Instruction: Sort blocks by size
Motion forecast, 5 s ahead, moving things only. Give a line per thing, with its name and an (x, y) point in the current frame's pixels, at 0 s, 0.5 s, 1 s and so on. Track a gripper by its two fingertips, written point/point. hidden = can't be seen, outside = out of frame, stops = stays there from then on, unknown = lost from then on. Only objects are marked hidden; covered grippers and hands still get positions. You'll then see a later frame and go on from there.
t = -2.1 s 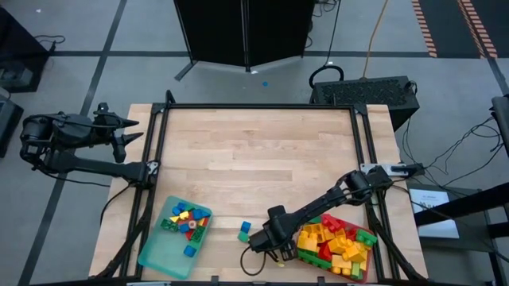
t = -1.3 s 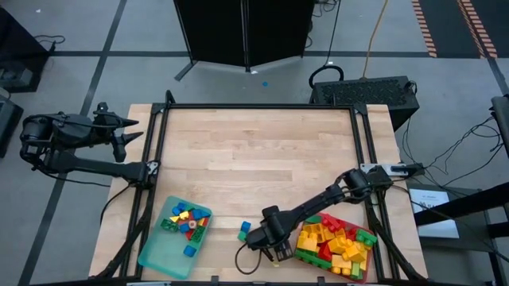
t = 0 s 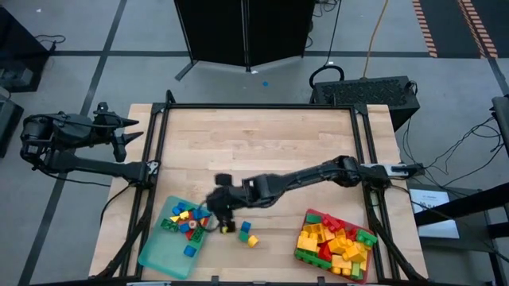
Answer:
small blue block: hidden (189, 208) (196, 214) (198, 224) stops
robot's right gripper: (215, 214)/(215, 205) (180, 211)/(180, 202) (185, 223)/(185, 209) (233, 221)/(235, 206) (240, 245)/(242, 229) (236, 246)/(240, 231) (239, 243)/(244, 228) (239, 242)/(243, 231) (241, 239)/(243, 232) (216, 222)/(217, 215) (188, 212)/(188, 205)

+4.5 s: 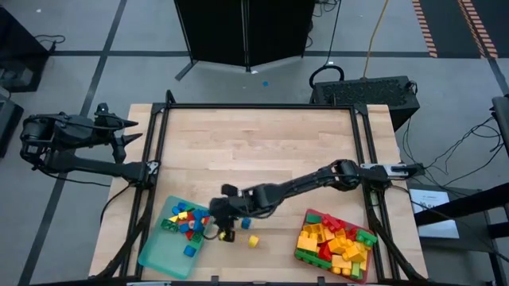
small blue cube: (246, 223) (246, 223) (246, 223) hidden hidden hidden hidden hidden hidden (197, 213) (194, 226)
robot's right gripper: (216, 222)/(217, 215) (188, 212)/(188, 205) (190, 224)/(189, 212) (216, 216)/(219, 202) (250, 238)/(241, 226) (245, 229)/(236, 219) (248, 228)/(238, 219) (247, 227)/(240, 220) (241, 222)/(237, 218) (201, 225)/(197, 220) (194, 223)/(187, 213)

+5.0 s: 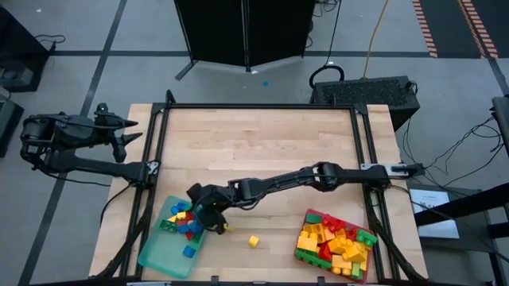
small rounded yellow block: (253, 241) hidden hidden hidden hidden hidden hidden (185, 211) (190, 213) stops
robot's left gripper: (138, 124)/(142, 134) (138, 124)/(142, 134) (138, 123)/(142, 133) (138, 123)/(142, 133) (138, 123)/(142, 133) (137, 123)/(142, 133) (137, 122)/(142, 132) (137, 122)/(142, 132) (137, 122)/(142, 132) (141, 117)/(146, 126) (145, 115)/(148, 125)
robot's right gripper: (194, 223)/(187, 213) (216, 213)/(215, 198) (245, 248)/(237, 236) (251, 252)/(242, 242) (259, 246)/(250, 238) (253, 241)/(249, 236) (206, 228)/(203, 222) (184, 214)/(184, 207) (186, 223)/(185, 207) (188, 192)/(189, 175) (292, 173)/(286, 153)

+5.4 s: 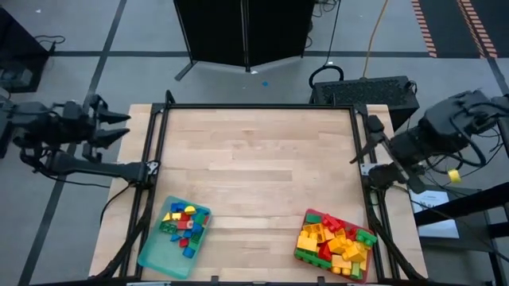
robot's left gripper: (134, 118)/(133, 130) (118, 117)/(117, 128) (139, 133)/(137, 143) (170, 155)/(167, 165) (188, 164)/(186, 173) (199, 171)/(196, 179) stops
robot's right gripper: (356, 187)/(343, 166) (364, 182)/(354, 163) (366, 183)/(357, 165) (348, 194)/(339, 178) (341, 198)/(333, 183) (337, 201)/(329, 185) (331, 203)/(324, 189) (335, 213)/(326, 199) stops

